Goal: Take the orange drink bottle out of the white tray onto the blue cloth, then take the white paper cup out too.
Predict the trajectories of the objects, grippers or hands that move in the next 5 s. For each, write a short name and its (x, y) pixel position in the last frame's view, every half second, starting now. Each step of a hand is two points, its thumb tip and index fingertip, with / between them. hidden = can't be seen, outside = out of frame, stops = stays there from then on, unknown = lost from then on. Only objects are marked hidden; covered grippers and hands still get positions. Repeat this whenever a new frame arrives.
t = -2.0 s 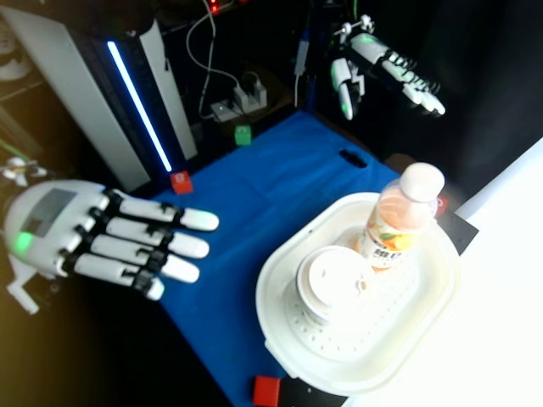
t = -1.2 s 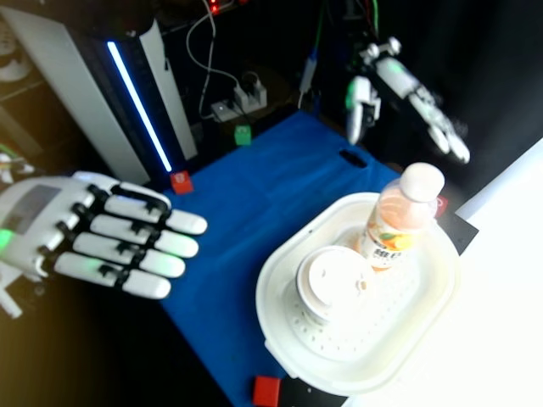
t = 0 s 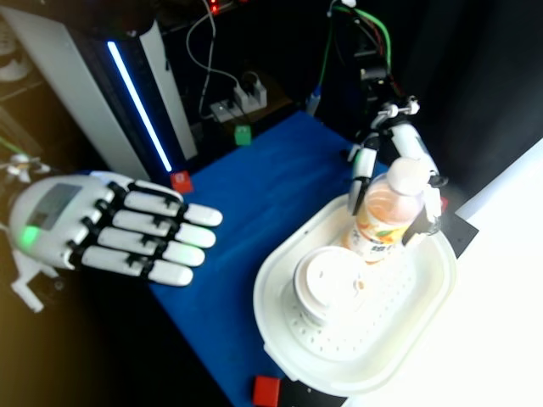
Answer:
orange drink bottle: (387, 213) (389, 218) (388, 222) (389, 220) (390, 217) (379, 210) (366, 196) (351, 177) (313, 143) (292, 132) (265, 128)
white paper cup: (330, 286) (330, 286) (330, 286) (330, 286) (330, 286) (330, 286) (330, 286) (330, 286) (348, 276) (386, 269) (382, 273)
white perforated tray: (355, 293) (355, 293) (355, 293) (355, 293) (355, 293) (355, 293) (355, 293) (355, 293) (356, 275) (372, 258) (372, 258)
right robot hand: (354, 213)/(409, 243) (357, 214)/(412, 245) (359, 211)/(417, 244) (357, 213)/(422, 248) (356, 215)/(427, 252) (351, 208)/(407, 237) (344, 194)/(392, 217) (337, 174)/(382, 194) (318, 131)/(343, 159) (295, 113)/(323, 146) (272, 113)/(293, 140)

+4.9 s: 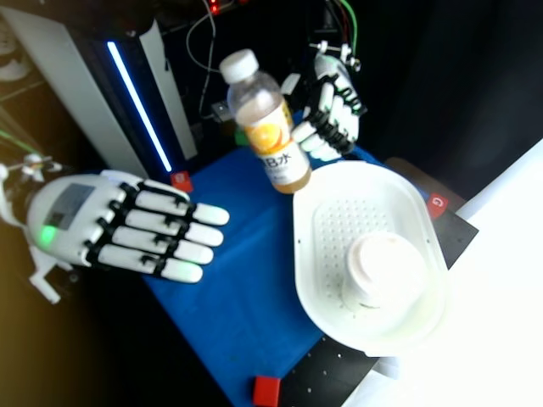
orange drink bottle: (266, 123) (260, 148) (247, 217) stops
left robot hand: (187, 198)/(227, 217) (189, 196)/(228, 215) (190, 195)/(229, 214) (189, 196)/(228, 215) (233, 199)/(274, 213) (277, 201)/(320, 212) (323, 214)/(371, 220) (353, 240)/(415, 244) (373, 254)/(447, 259) (369, 259)/(445, 270) (369, 256)/(444, 265)
right robot hand: (273, 109)/(294, 136) (268, 129)/(288, 156) (289, 142)/(329, 168) (283, 137)/(336, 174) (287, 133)/(344, 163) (291, 128)/(352, 152) (293, 125)/(356, 143) stops

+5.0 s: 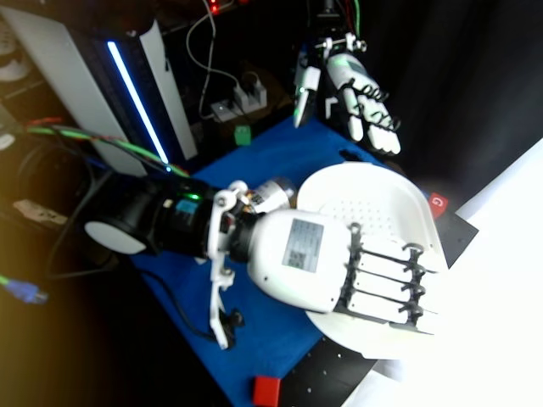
left robot hand: (369, 256)/(444, 265) (374, 249)/(454, 254) (375, 250)/(456, 257) (374, 249)/(450, 257) (369, 251)/(440, 260) (363, 252)/(429, 264) (357, 254)/(418, 267) (339, 240)/(400, 249) (318, 223)/(381, 225) (290, 223)/(351, 227) (259, 236)/(314, 246)
right robot hand: (296, 125)/(358, 139) (295, 124)/(355, 140) (294, 124)/(357, 141) (296, 124)/(359, 141) (299, 126)/(362, 141) (302, 127)/(364, 141) (305, 128)/(366, 141) stops

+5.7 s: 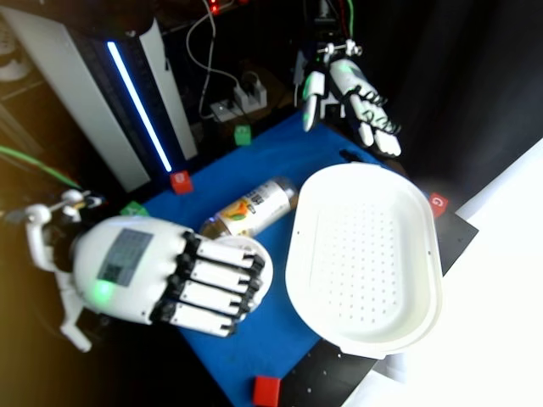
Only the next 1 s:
left robot hand: (214, 253)/(261, 273) (222, 246)/(286, 268) (210, 226)/(266, 251)

